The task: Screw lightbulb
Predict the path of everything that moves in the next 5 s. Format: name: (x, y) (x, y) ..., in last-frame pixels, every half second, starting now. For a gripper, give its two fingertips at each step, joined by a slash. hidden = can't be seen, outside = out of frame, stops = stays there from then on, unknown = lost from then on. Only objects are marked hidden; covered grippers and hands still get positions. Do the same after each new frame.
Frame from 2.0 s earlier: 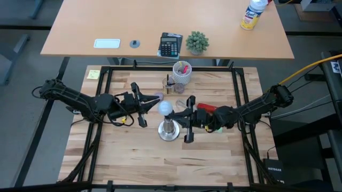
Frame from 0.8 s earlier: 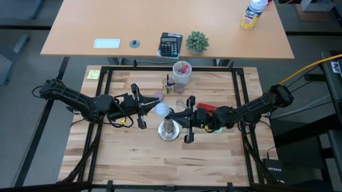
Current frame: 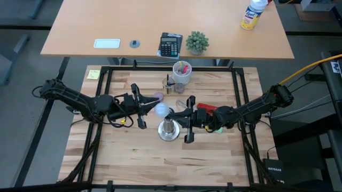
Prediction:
white lightbulb: (162, 110) (162, 110) (162, 110) (162, 110) (162, 110) (161, 113) (155, 127) (150, 141) (145, 152) (145, 153) (141, 148)
robot's left gripper: (159, 100)/(160, 102) (159, 100)/(160, 102) (159, 100)/(160, 102) (159, 100)/(160, 102) (159, 100)/(160, 102) (159, 100)/(160, 102) (159, 100)/(160, 102) (159, 100)/(160, 102) (130, 143)/(129, 145) (132, 177)/(132, 178) (135, 175)/(135, 177)
robot's right gripper: (169, 115)/(169, 114) (169, 117)/(169, 116) (167, 127)/(167, 126) (163, 126)/(163, 125) (162, 121)/(162, 121) stops

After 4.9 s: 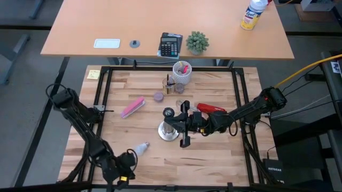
white lightbulb: (141, 149) (138, 143) (139, 142) (143, 134) (150, 129) (153, 129) (152, 127) (152, 126) (151, 123) stops
robot's left gripper: (135, 177)/(135, 178) (139, 162)/(140, 163) (134, 148)/(135, 149) (137, 130)/(138, 130) (140, 134)/(142, 135) (149, 143)/(152, 146) (150, 132)/(158, 135) (151, 129)/(158, 131) (147, 125)/(154, 127) stops
robot's right gripper: (164, 119)/(164, 119) (164, 122)/(164, 122) (163, 128)/(163, 128) (162, 129)/(162, 129) (162, 129)/(162, 129) (162, 131)/(162, 131) (161, 134)/(161, 134) (161, 134)/(161, 134) (163, 138)/(162, 138) stops

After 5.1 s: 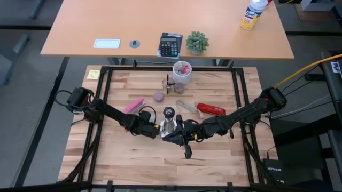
white lightbulb: (151, 121) (150, 122) (149, 120) (148, 114) (152, 109) (161, 107) (166, 108) stops
robot's left gripper: (149, 124)/(153, 126) (149, 126)/(153, 128) (148, 126)/(151, 128) (149, 117)/(150, 122) (157, 110)/(159, 117) (165, 107)/(167, 114) (170, 105)/(171, 112) (171, 107)/(173, 114) stops
robot's right gripper: (163, 139)/(163, 138) (163, 139)/(163, 138) (163, 139)/(163, 139) (165, 135)/(165, 135) (169, 116)/(169, 116) (173, 111)/(173, 110) (173, 111)/(173, 110) (173, 111)/(173, 110) (175, 109)/(175, 109) (168, 106)/(168, 105) (167, 103)/(167, 102)

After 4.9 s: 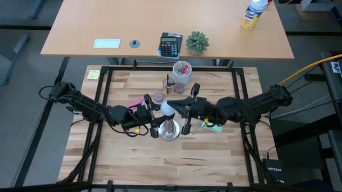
robot's left gripper: (170, 108)/(172, 116) (170, 108)/(172, 116) (170, 108)/(172, 116) (170, 108)/(172, 116) (169, 109)/(171, 118) (165, 109)/(168, 119) (162, 111)/(165, 121) (156, 116)/(160, 126) (158, 121)/(159, 125) (162, 117)/(162, 117) (162, 114)/(162, 114)

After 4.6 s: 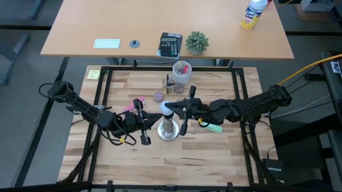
robot's left gripper: (162, 115)/(162, 116) (162, 113)/(162, 114) (161, 112)/(162, 112) (161, 110)/(161, 110) (160, 106)/(160, 106) (152, 108)/(152, 108) (161, 120)/(161, 120) (164, 116)/(164, 116) (163, 112)/(163, 112) (162, 107)/(162, 107) (161, 109)/(161, 109)

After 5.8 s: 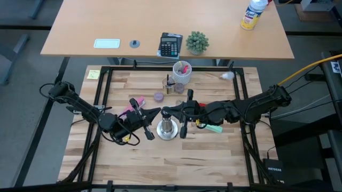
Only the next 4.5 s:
white lightbulb: (228, 76) (213, 77) (204, 77) hidden hidden hidden (206, 73) (206, 74) stops
robot's left gripper: (161, 109)/(161, 109) (161, 109)/(161, 109) (161, 109)/(161, 109) (155, 106)/(155, 107) (148, 107)/(148, 107) stops
robot's right gripper: (165, 109)/(165, 109) (165, 110)/(165, 109) (165, 110)/(165, 109) (186, 89)/(186, 88) (204, 65)/(205, 64) (208, 59)/(217, 52) (211, 63)/(218, 58) (208, 72)/(213, 67) (207, 78)/(211, 72) (205, 82)/(209, 77)

